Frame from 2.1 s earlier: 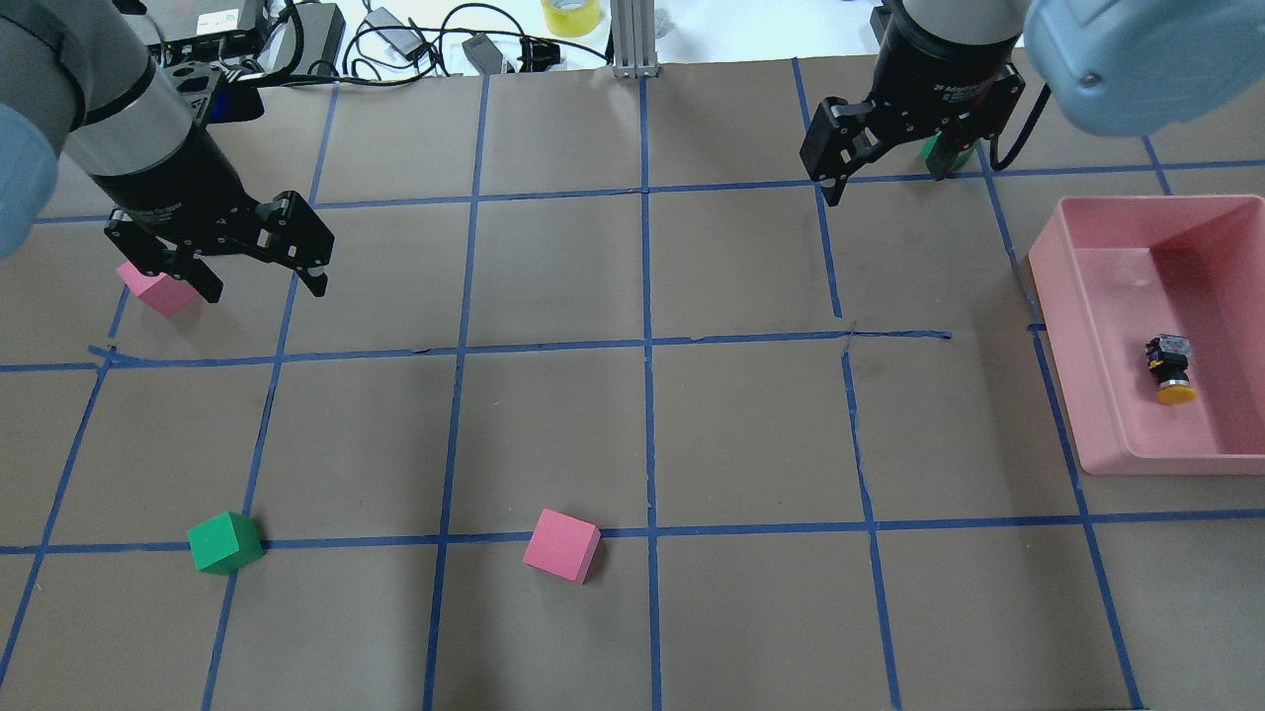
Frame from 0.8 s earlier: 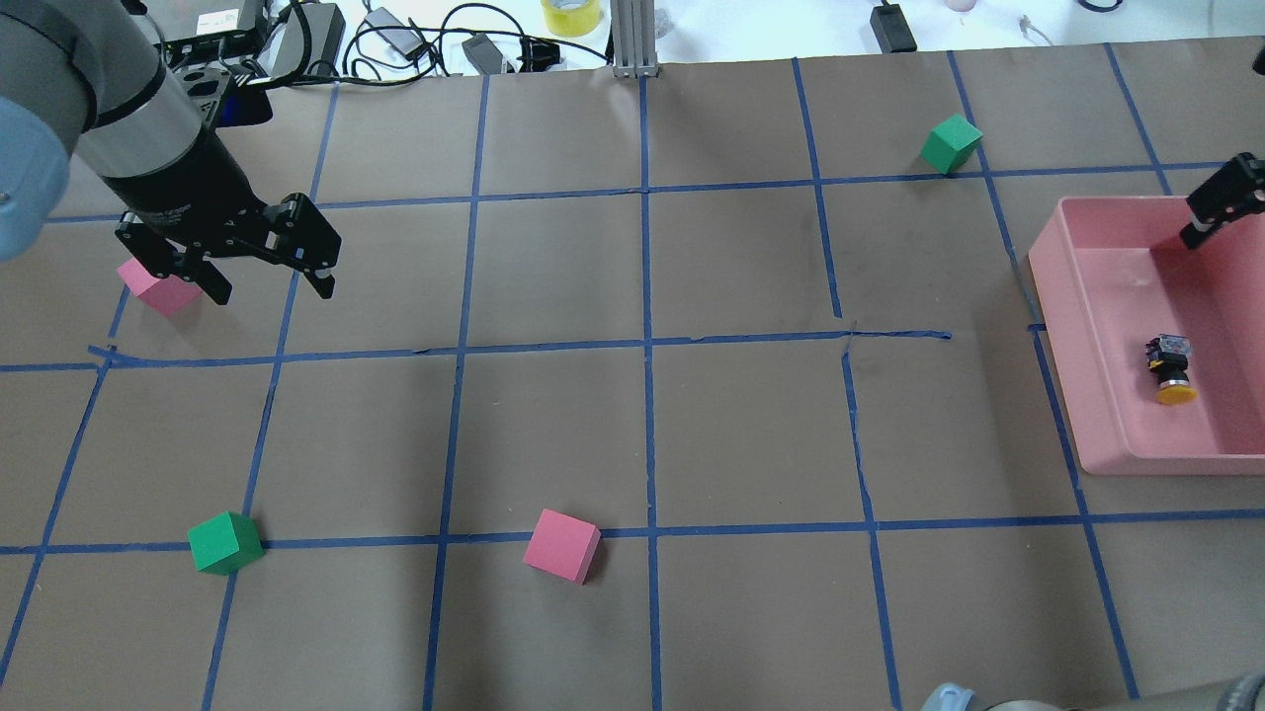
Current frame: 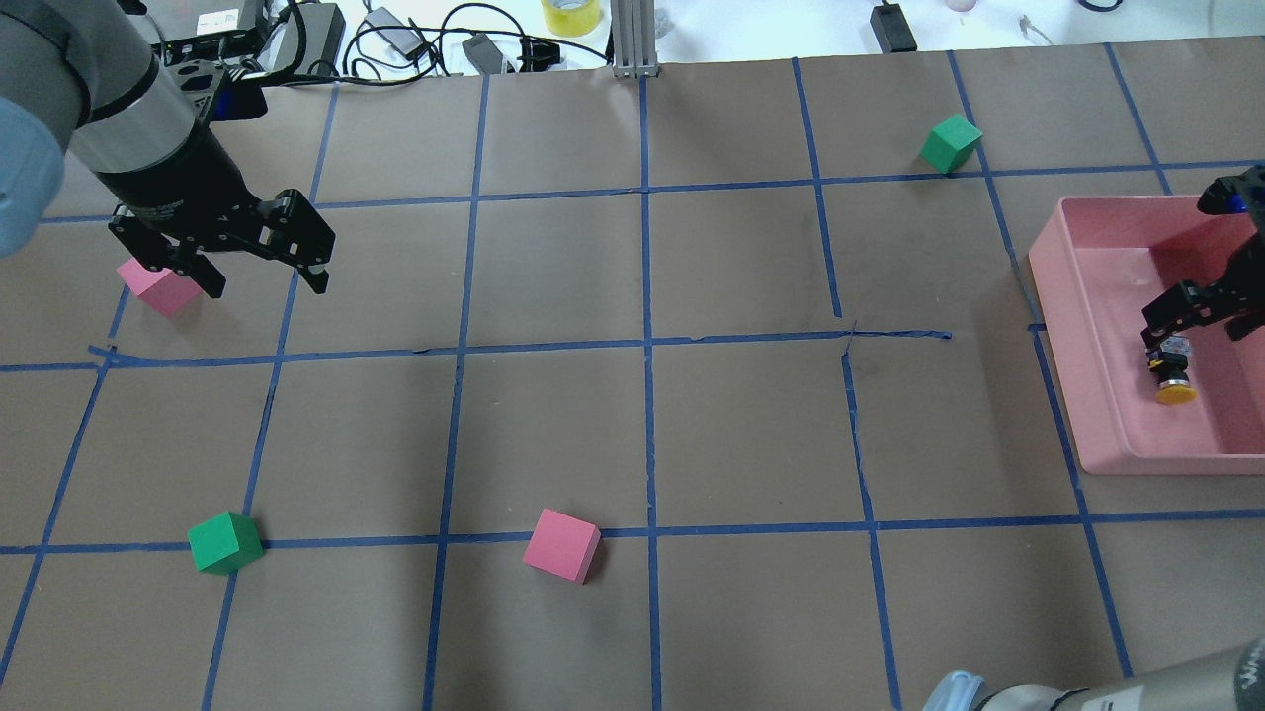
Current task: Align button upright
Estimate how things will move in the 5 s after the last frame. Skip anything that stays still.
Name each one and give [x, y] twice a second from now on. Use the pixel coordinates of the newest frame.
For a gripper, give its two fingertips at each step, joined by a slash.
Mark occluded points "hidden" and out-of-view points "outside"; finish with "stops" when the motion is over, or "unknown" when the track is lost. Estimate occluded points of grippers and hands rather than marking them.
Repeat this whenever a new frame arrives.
robot's left gripper: [222, 289]/[318, 284] [210, 266]/[308, 261] [203, 263]/[302, 259] [205, 269]/[305, 266] [227, 282]/[327, 281] [227, 286]/[327, 288] stops
robot's right gripper: [1147, 345]/[1225, 339] [1141, 353]/[1218, 347] [1148, 355]/[1226, 349] [1138, 348]/[1215, 342] [1123, 344]/[1196, 338] stops

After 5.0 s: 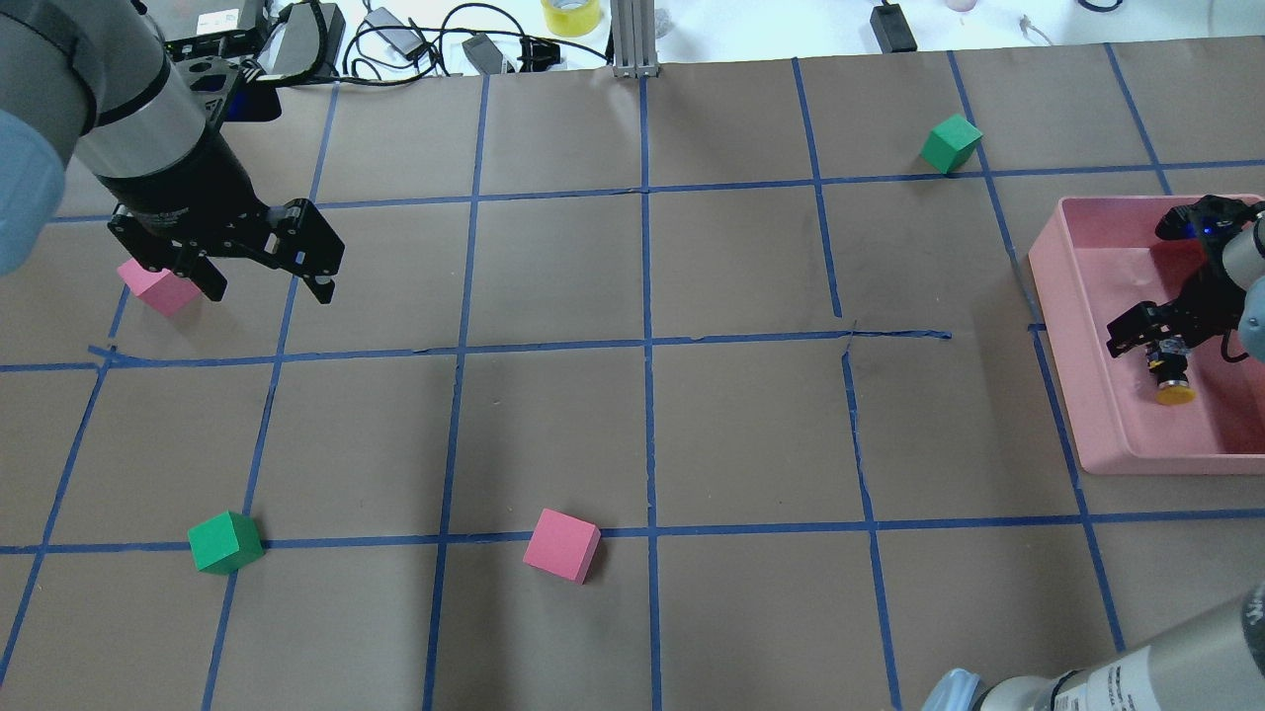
robot's right gripper: [1116, 349]/[1187, 341] [1112, 347]/[1183, 339] [1097, 345]/[1164, 339] [1093, 350]/[1160, 344] [1097, 348]/[1164, 342] [1119, 325]/[1188, 314] [1124, 331]/[1192, 317] [1126, 343]/[1195, 330] [1122, 353]/[1190, 340] [1122, 366]/[1190, 353] [1121, 371]/[1188, 357]

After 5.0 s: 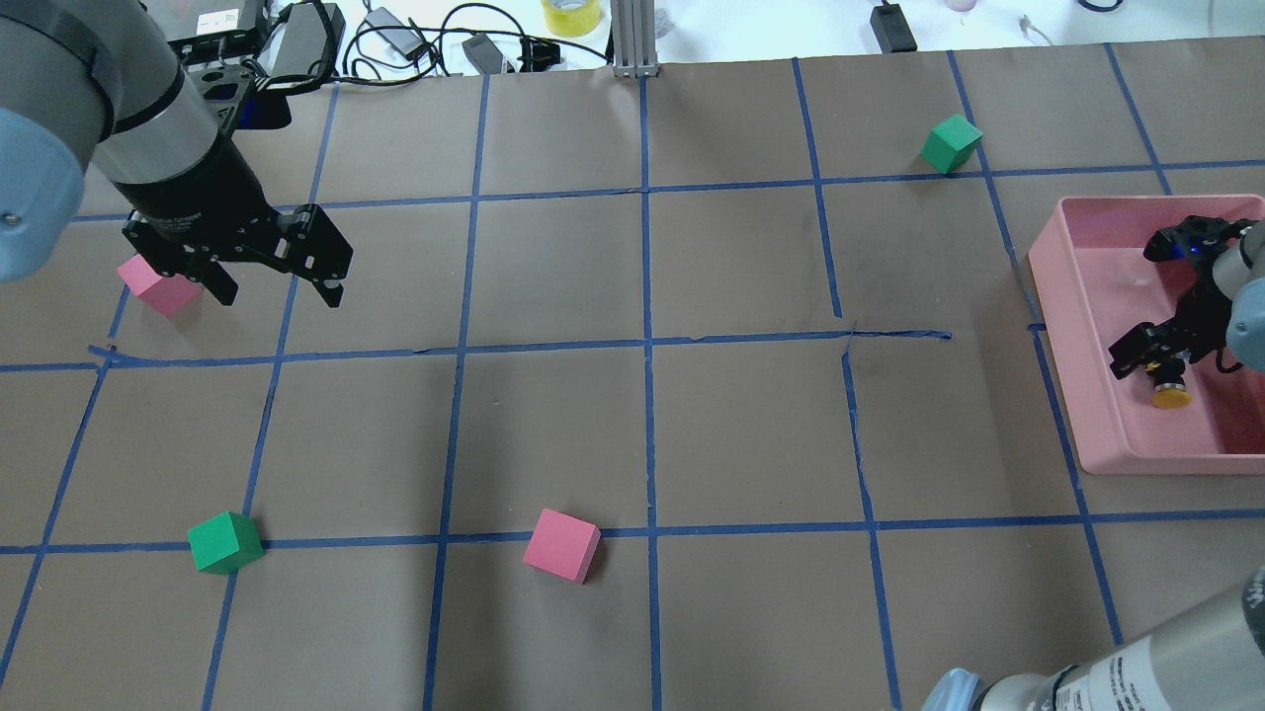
yellow-capped black push button: [1166, 371] [1170, 378] [1173, 368] [1072, 319] [971, 270] [868, 225] [700, 290] [644, 345] [643, 374] [640, 383] [637, 385]
robot's left gripper: [236, 299]/[334, 301] [239, 303]/[336, 304] [242, 303]/[339, 304] [244, 302]/[342, 303] [242, 302]/[340, 304] [238, 298]/[337, 301] [237, 299]/[335, 301] [246, 317]/[344, 317] [260, 374]/[360, 373] [306, 405]/[407, 406] [356, 437]/[448, 439]
robot's right gripper: [1121, 371]/[1188, 357] [1141, 371]/[1174, 364] [1153, 359]/[1184, 352] [1184, 301]/[1218, 293] [1115, 207]/[1150, 195] [845, 213]/[880, 209] [661, 274]/[694, 274] [624, 339]/[655, 337] [630, 367]/[660, 365] [624, 372]/[654, 370] [619, 375]/[651, 373]

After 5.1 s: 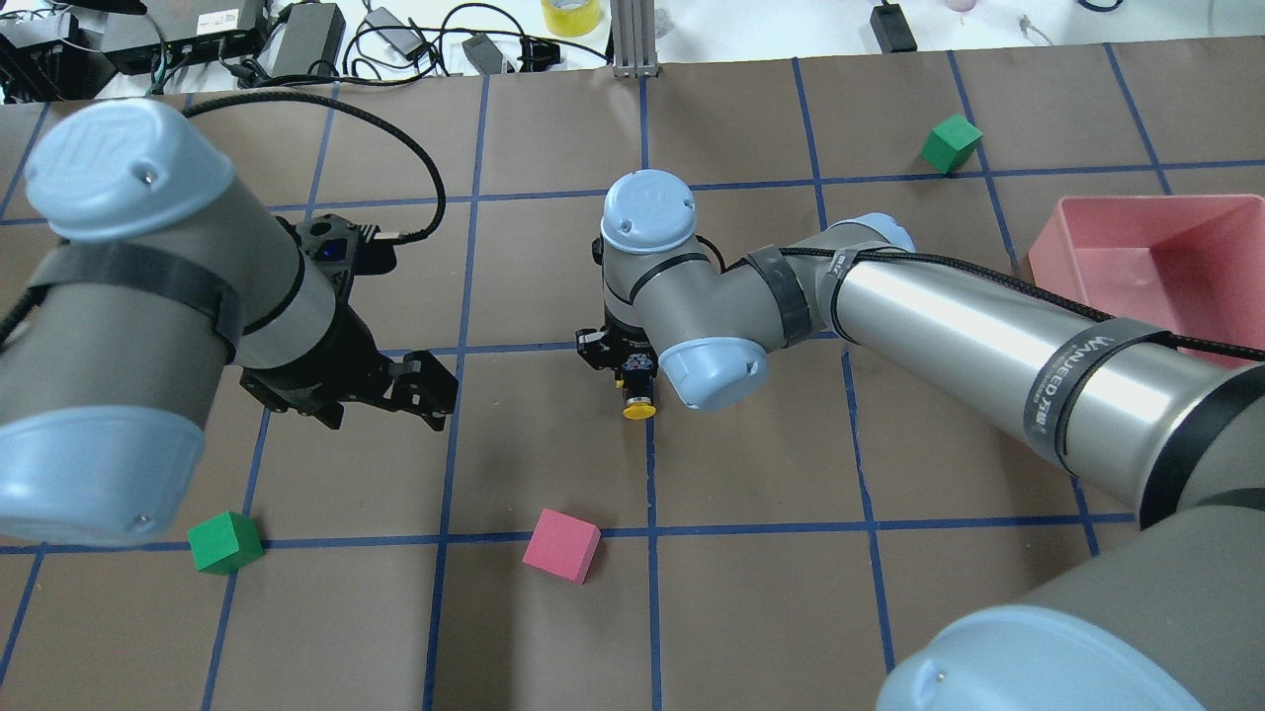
robot's left gripper: [364, 449]/[454, 451] [393, 471]/[481, 478] [453, 483]/[534, 490] [500, 469]/[578, 479] [532, 441]/[607, 446] [552, 419]/[625, 419] [567, 413]/[639, 407] [584, 410]/[654, 405] [595, 395]/[663, 391] [607, 404]/[672, 402] [623, 407]/[662, 407]
robot's right gripper: [616, 375]/[653, 372] [622, 317]/[695, 304] [817, 198]/[903, 183] [897, 165]/[994, 147] [918, 163]/[1016, 148] [923, 161]/[1021, 148] [922, 162]/[1019, 149] [912, 156]/[1008, 145] [892, 157]/[985, 150] stops

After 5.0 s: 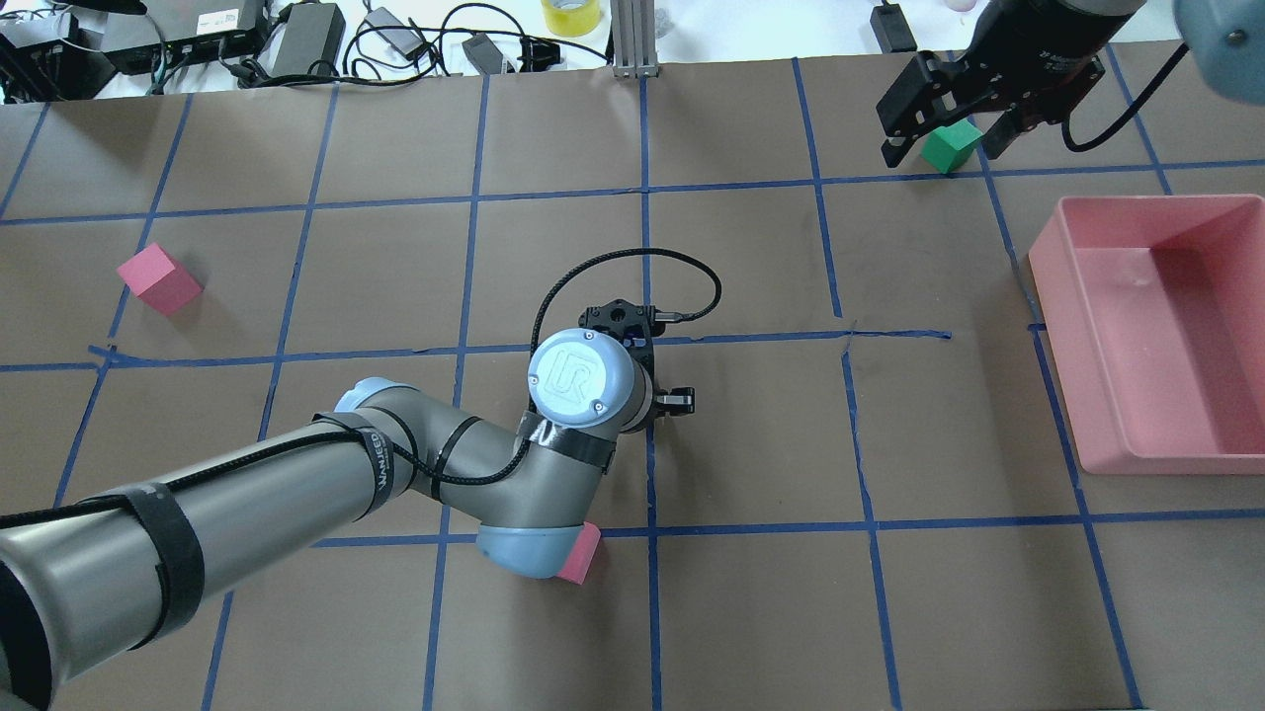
yellow-capped black push button: hidden hidden hidden hidden [621, 417] [600, 413] [582, 409] [569, 390] [621, 359] [662, 363] [673, 362]
robot's left gripper: [621, 407]/[664, 407] [627, 409]/[657, 408] [620, 437]/[651, 436] [638, 440]/[670, 436] [618, 435]/[650, 430] [586, 425]/[617, 423] [576, 423]/[605, 424] [563, 397]/[597, 396] [614, 379]/[642, 358] [667, 381]/[685, 351] [679, 376]/[692, 346]

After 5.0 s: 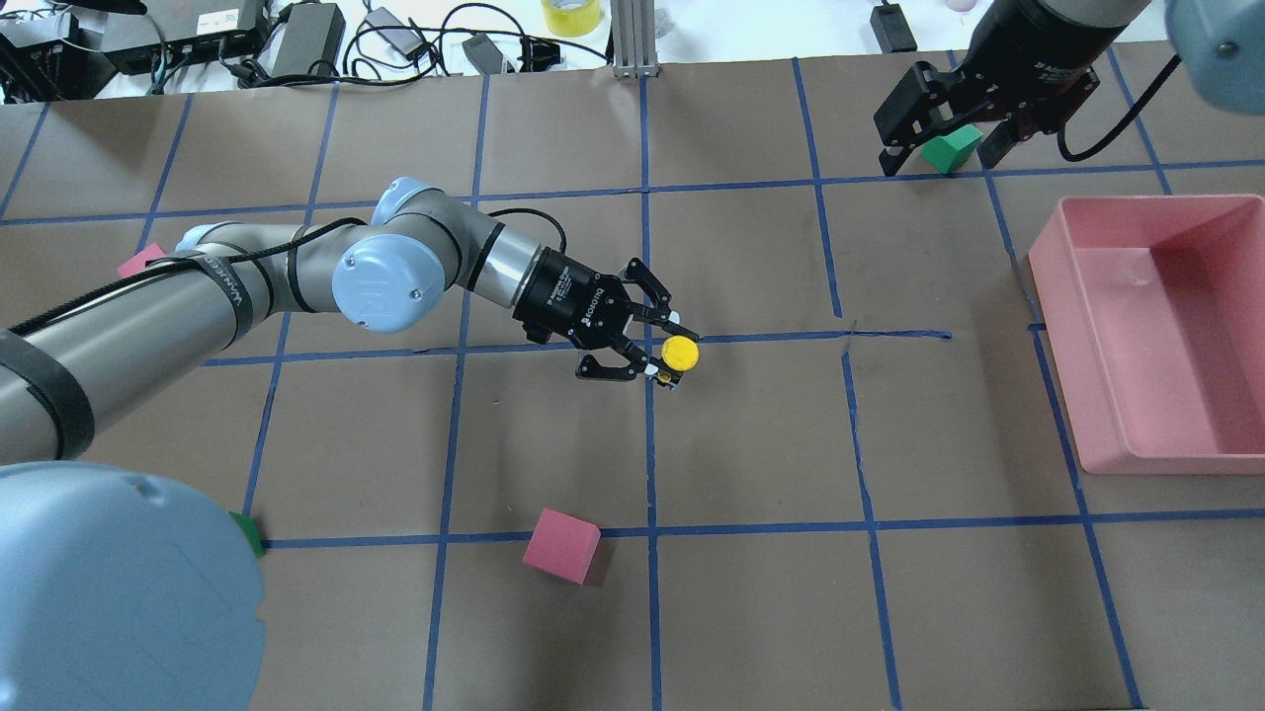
yellow-capped black push button: [674, 361] [667, 363] [660, 365] [652, 375] [644, 386] [642, 391] stops
robot's left gripper: [680, 376]/[693, 345] [669, 373]/[679, 343] [665, 375]/[674, 346] [661, 380]/[669, 352] [656, 390]/[668, 350] [641, 386]/[661, 327] [620, 388]/[646, 327] [526, 353]/[572, 294] [377, 279]/[446, 240] [200, 223]/[294, 215] [234, 218]/[329, 207]

